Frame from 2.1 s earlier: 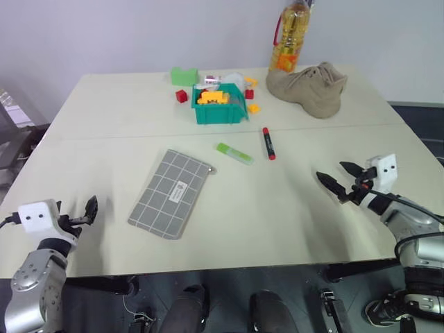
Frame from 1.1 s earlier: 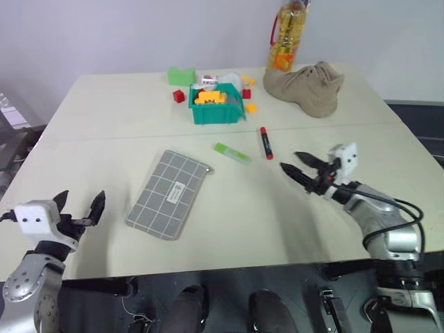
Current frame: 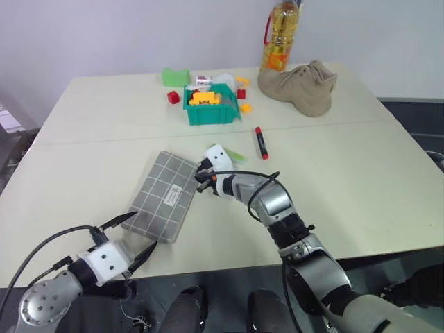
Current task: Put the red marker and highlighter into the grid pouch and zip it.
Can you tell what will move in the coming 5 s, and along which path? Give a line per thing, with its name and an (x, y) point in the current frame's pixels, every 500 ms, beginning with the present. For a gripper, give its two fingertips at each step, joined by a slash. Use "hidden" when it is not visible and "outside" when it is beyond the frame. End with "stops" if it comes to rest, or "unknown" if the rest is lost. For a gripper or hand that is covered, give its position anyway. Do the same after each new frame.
gray grid pouch: (164, 196) (164, 196) (163, 196) (162, 194) (163, 185) (165, 174) (168, 163) (194, 163) (196, 162) (197, 160) (190, 156)
left gripper: (138, 212)/(157, 241) (159, 194)/(177, 221) (152, 213)/(167, 243) (151, 206)/(161, 234) (152, 189)/(160, 208) (151, 182)/(158, 195) (151, 175)/(156, 181) (173, 176)/(180, 179) (175, 176)/(181, 180) (178, 172)/(185, 176) (172, 167)/(178, 171)
right gripper: (196, 176)/(198, 173) (196, 178)/(199, 174) (196, 179)/(199, 175) (196, 180)/(199, 176) (201, 175)/(207, 168) (208, 167)/(220, 156) (216, 160)/(233, 145) (219, 148)/(239, 135) (230, 145)/(233, 143) (201, 171)/(203, 168) (215, 169)/(223, 164)

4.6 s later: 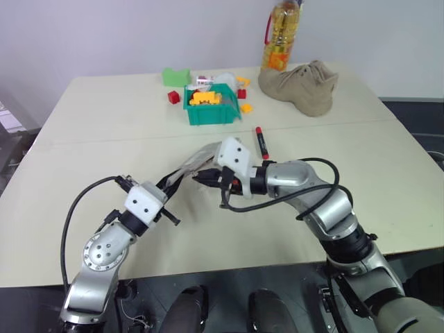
gray grid pouch: (196, 160) (189, 154) (181, 148) (183, 152) (194, 151) (198, 155) (207, 169) (194, 165) (177, 155) (167, 150) (199, 153)
red and black marker: (262, 143) (261, 143) (261, 142) (254, 135) (248, 134) (245, 148) (228, 170) hidden hidden hidden hidden
green highlighter: hidden hidden (228, 154) (228, 154) (228, 154) (228, 154) (228, 154) (228, 154) (228, 154) (234, 153) (249, 151)
left gripper: (179, 170)/(185, 174) (171, 166)/(176, 170) (162, 162)/(168, 165) (165, 169)/(171, 171) (174, 166)/(181, 169) (177, 168)/(185, 171) (188, 177)/(192, 183) (176, 173)/(180, 179) (158, 167)/(163, 171) (148, 164)/(154, 167) (179, 166)/(186, 168)
right gripper: (192, 178)/(195, 176) (221, 167)/(230, 161) (250, 155)/(265, 147) (260, 145)/(264, 141) (261, 146)/(266, 139) (259, 157)/(263, 150) (239, 172)/(239, 165) (234, 170)/(236, 163) (234, 165)/(240, 157) (242, 163)/(249, 154) (261, 164)/(267, 153)

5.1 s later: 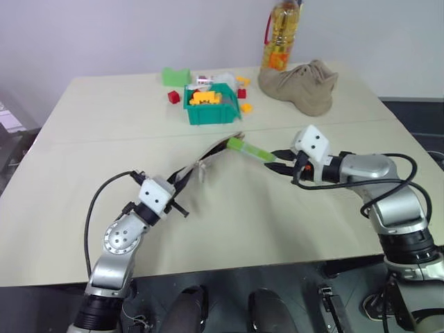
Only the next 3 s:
gray grid pouch: (207, 153) (219, 168) (220, 153) (228, 137) (235, 129) (231, 141) (228, 158)
green highlighter: (252, 151) (247, 170) hidden hidden hidden hidden hidden
left gripper: (187, 166)/(194, 169) (202, 179)/(205, 185) (199, 165)/(205, 168) (204, 150)/(211, 152) (213, 142)/(219, 144) (208, 151)/(214, 153) (201, 162)/(207, 165)
right gripper: (264, 164)/(271, 153) (261, 178)/(262, 164) (255, 166)/(263, 140) (241, 157)/(256, 130) (230, 149)/(243, 137) (255, 137)/(257, 135) (283, 135)/(291, 130)

